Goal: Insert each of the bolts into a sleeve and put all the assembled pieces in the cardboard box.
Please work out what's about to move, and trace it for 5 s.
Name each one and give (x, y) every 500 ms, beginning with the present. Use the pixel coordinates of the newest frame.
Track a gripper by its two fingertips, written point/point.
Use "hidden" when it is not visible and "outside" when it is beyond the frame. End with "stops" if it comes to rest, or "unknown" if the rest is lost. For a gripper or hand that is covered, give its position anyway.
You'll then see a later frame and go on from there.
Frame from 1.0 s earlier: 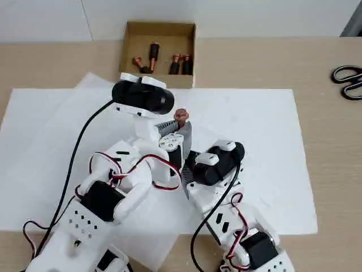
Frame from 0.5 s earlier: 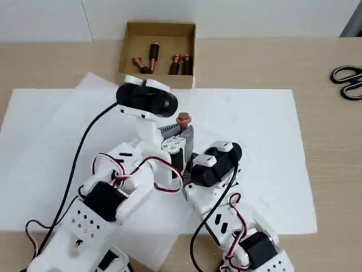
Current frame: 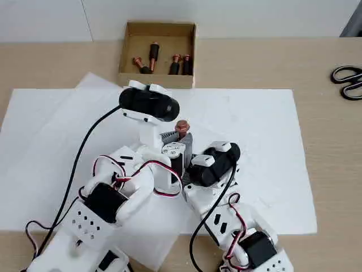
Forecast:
copper bolt: (182, 134) (183, 140) (184, 148) (185, 154) (186, 160) (194, 148) (187, 95) (175, 64) (168, 63) (163, 63) (163, 63)
black sleeve: (188, 163) (188, 163) (188, 163) (188, 163) (188, 163) (195, 150) (187, 96) (175, 65) (169, 64) (164, 63) (163, 63)
left gripper: (179, 133)/(190, 133) (180, 138)/(191, 138) (180, 145)/(192, 146) (171, 148)/(188, 151) (151, 146)/(181, 154) (119, 139)/(155, 144) (107, 137)/(143, 139) (107, 137)/(143, 139) (107, 137)/(143, 139) (105, 138)/(142, 140) (98, 142)/(135, 144)
right gripper: (180, 164)/(192, 157) (180, 164)/(192, 157) (180, 164)/(192, 157) (180, 164)/(192, 157) (179, 164)/(193, 157) (187, 148)/(201, 144) (181, 95)/(194, 91) (170, 65)/(182, 61) (165, 65)/(176, 61) (165, 70)/(177, 65) (186, 95)/(205, 88)

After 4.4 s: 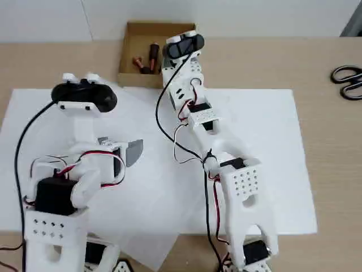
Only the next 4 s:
left gripper: (107, 137)/(143, 139) (99, 142)/(137, 143) (92, 146)/(130, 148) (86, 151)/(125, 152) (88, 159)/(123, 158) (90, 167)/(122, 164) (90, 171)/(121, 168) stops
right gripper: (161, 65)/(172, 60) (182, 90)/(200, 83) (203, 116)/(227, 107) (220, 138)/(248, 128) (220, 150)/(241, 142) (219, 162)/(233, 156) (219, 169)/(229, 165) stops

